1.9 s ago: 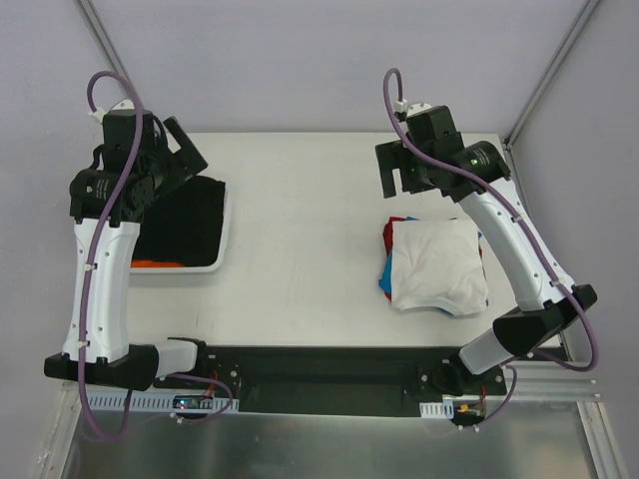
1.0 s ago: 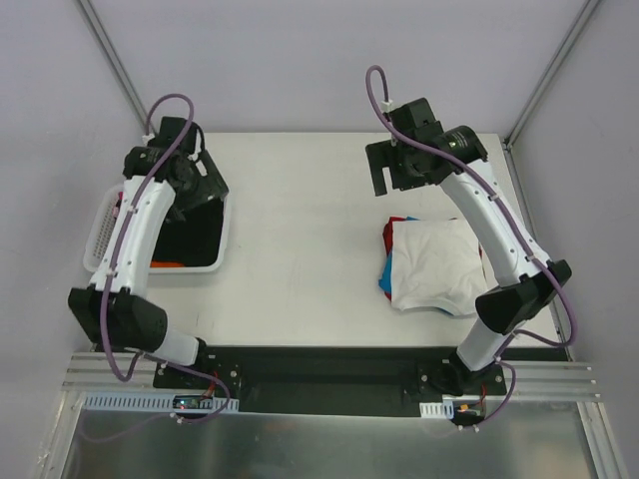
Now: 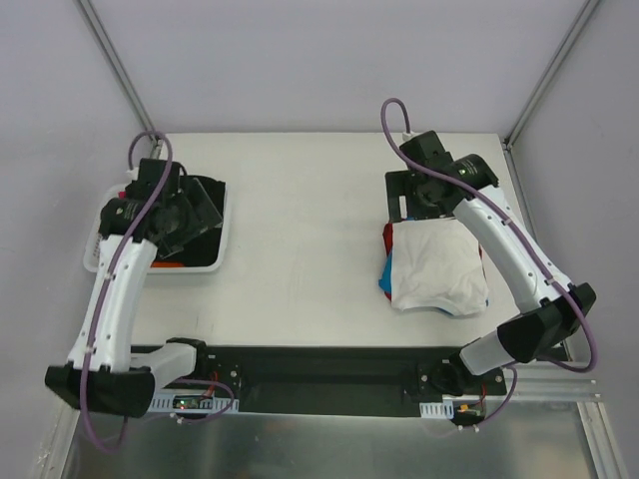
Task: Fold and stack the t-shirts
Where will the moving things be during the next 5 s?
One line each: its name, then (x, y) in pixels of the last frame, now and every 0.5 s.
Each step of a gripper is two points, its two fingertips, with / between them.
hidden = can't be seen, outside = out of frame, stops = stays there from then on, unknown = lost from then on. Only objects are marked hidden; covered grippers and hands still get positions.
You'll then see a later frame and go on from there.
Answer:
black t-shirt: (180, 222) (180, 222) (180, 222) (180, 222) (180, 222) (196, 224) (213, 226) (227, 235) (231, 248) (264, 274) (285, 284)
robot's left gripper: (181, 245)/(217, 223) (185, 230)/(186, 230) (171, 235)/(208, 215) (162, 241)/(195, 221) (171, 238)/(199, 217) (182, 229)/(183, 228) (226, 187)/(227, 187) (286, 215)/(287, 215) (293, 217)/(293, 217) (336, 254)/(336, 254) (333, 253)/(335, 252)
robot's right gripper: (398, 219)/(437, 215) (377, 220)/(414, 213) (379, 226)/(416, 219) (380, 227)/(417, 220) (386, 230)/(424, 223) (385, 232)/(422, 224) (380, 235)/(416, 227) (375, 238)/(411, 229) (376, 238)/(412, 228) (396, 228)/(434, 220) (411, 218)/(451, 215)

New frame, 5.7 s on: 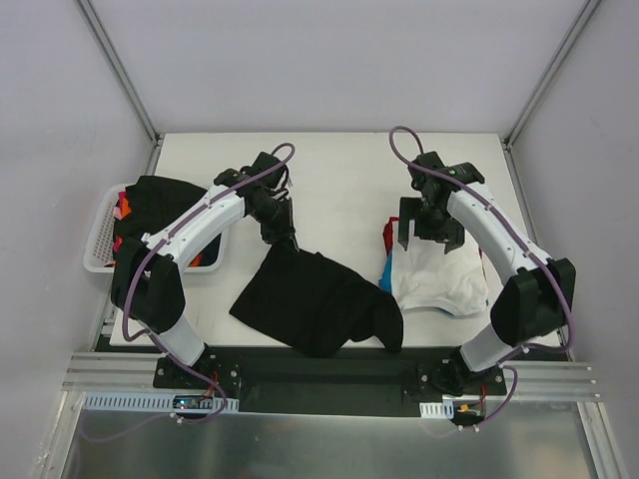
stack of folded t-shirts: (435, 265) (435, 265) (435, 265) (435, 265) (435, 265) (435, 265) (433, 263) (428, 253) (429, 246) (429, 239) (429, 237)
robot's left gripper: (297, 249)/(298, 249) (275, 225)/(289, 221) (274, 220)/(290, 216) (278, 222)/(293, 218) (261, 240)/(298, 230) (261, 237)/(298, 227) (258, 243)/(295, 234) (253, 247)/(291, 239) (261, 237)/(298, 230) (273, 222)/(310, 213) (283, 227)/(318, 219)
robot's right gripper: (407, 249)/(444, 251) (413, 218)/(450, 212) (412, 227)/(451, 217) (450, 227)/(456, 226) (433, 240)/(436, 239) (432, 244)/(432, 244) (417, 256)/(417, 256) (413, 238)/(413, 238) (419, 220)/(419, 220) (425, 228)/(425, 228) (420, 266)/(420, 266)

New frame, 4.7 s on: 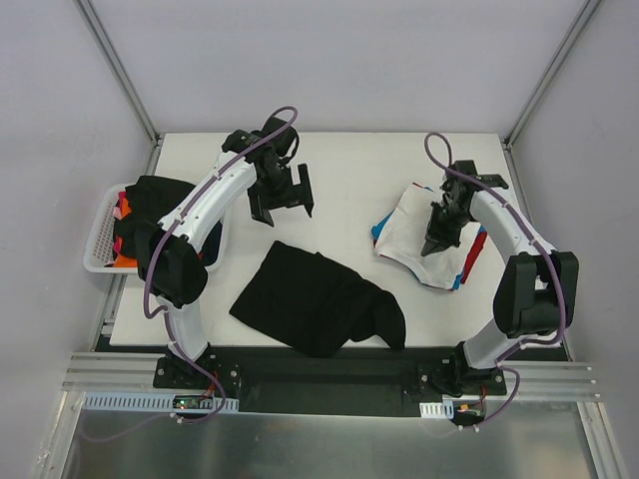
robot's left gripper: (274, 223)/(310, 214) (302, 221)/(337, 214) (313, 224)/(347, 217) (313, 226)/(347, 219) (312, 227)/(345, 220) (306, 228)/(340, 222) (305, 229)/(339, 222) (306, 228)/(340, 221) (305, 232)/(339, 225) stops
robot's right gripper: (424, 253)/(424, 253) (419, 254)/(419, 254) (432, 256)/(432, 256) (464, 253)/(464, 253) (458, 260)/(458, 260) (472, 238)/(472, 238) (473, 230)/(473, 230) (458, 221)/(458, 221) (435, 244)/(435, 244) (437, 216)/(437, 216) (438, 227)/(438, 227)

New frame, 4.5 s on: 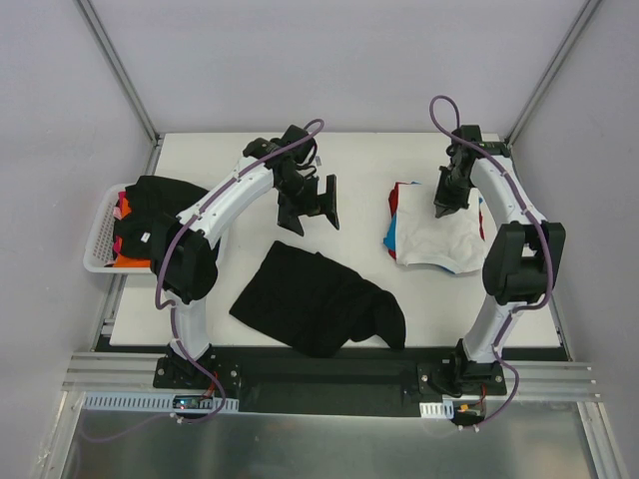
stack of folded t-shirts: (436, 227) (436, 227) (435, 227) (442, 212) (449, 199) (453, 199) (456, 198) (457, 198) (459, 197) (465, 194) (466, 194)
robot's right gripper: (438, 216)/(438, 216) (437, 229)/(437, 229) (433, 234)/(433, 234) (438, 220)/(438, 220) (450, 206)/(450, 206) (460, 205)/(460, 205) (449, 197)/(449, 197) (431, 214)/(431, 214) (431, 213)/(431, 213) (444, 213)/(444, 213) (443, 199)/(443, 199)

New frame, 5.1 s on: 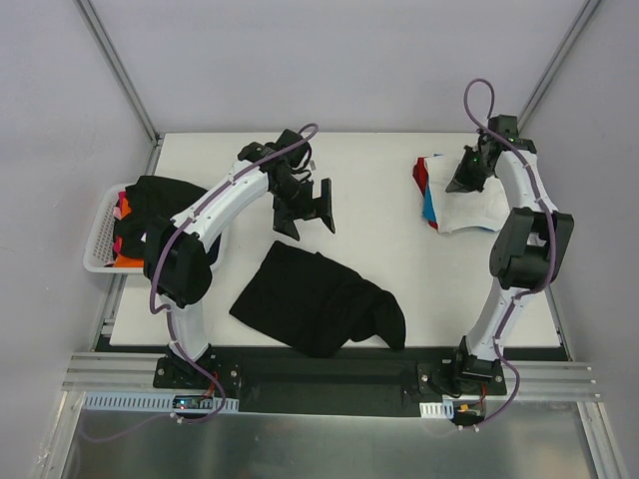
stack of folded t-shirts: (465, 194) (464, 198) (463, 202) (458, 209) (456, 211) (458, 211) (481, 215) (488, 217) stops
robot's left gripper: (301, 238)/(335, 230) (305, 237)/(338, 229) (297, 252)/(332, 244) (298, 251)/(333, 242) (299, 247)/(334, 239) (299, 249)/(334, 241) (302, 249)/(336, 241) (303, 249)/(338, 240) (275, 240)/(312, 234) (216, 270)/(217, 269) (171, 254)/(172, 253)
robot's right gripper: (448, 191)/(448, 191) (466, 192)/(466, 192) (461, 202)/(461, 202) (448, 217)/(448, 217) (452, 183)/(452, 183) (448, 196)/(448, 196) (475, 202)/(475, 202) (481, 204)/(481, 204) (464, 186)/(465, 186) (418, 236)/(418, 236) (414, 240)/(414, 240)

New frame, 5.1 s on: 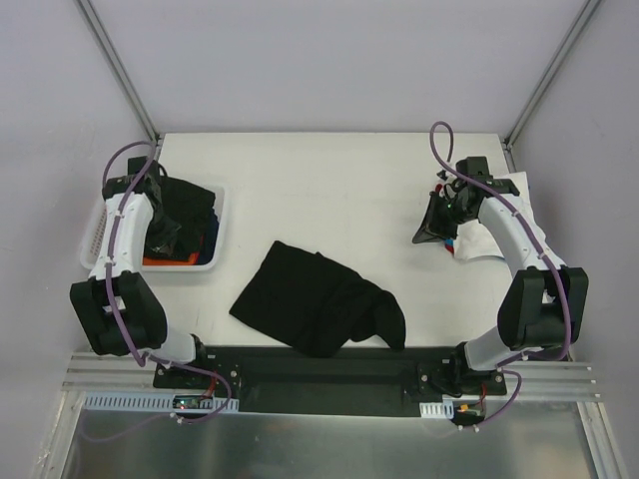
white laundry basket with clothes: (155, 227) (154, 226) (154, 226) (154, 226) (160, 209) (164, 196) (168, 183) (171, 169) (178, 153) (180, 148) (180, 148)
robot's left gripper: (165, 253)/(166, 252) (163, 269)/(164, 268) (184, 309)/(185, 308) (181, 301)/(182, 300) (169, 279)/(170, 278) (160, 237)/(161, 237) (167, 227)/(168, 227) (191, 243)/(192, 242) (182, 211)/(182, 210) (179, 202)/(180, 201) (203, 183)/(207, 181)
robot's right gripper: (414, 241)/(414, 241) (411, 241)/(411, 241) (401, 246)/(401, 246) (404, 244)/(404, 244) (407, 245)/(407, 245) (409, 246)/(409, 246) (411, 248)/(411, 248) (410, 248)/(410, 248) (416, 258)/(416, 258) (420, 266)/(420, 266) (421, 267)/(421, 267)

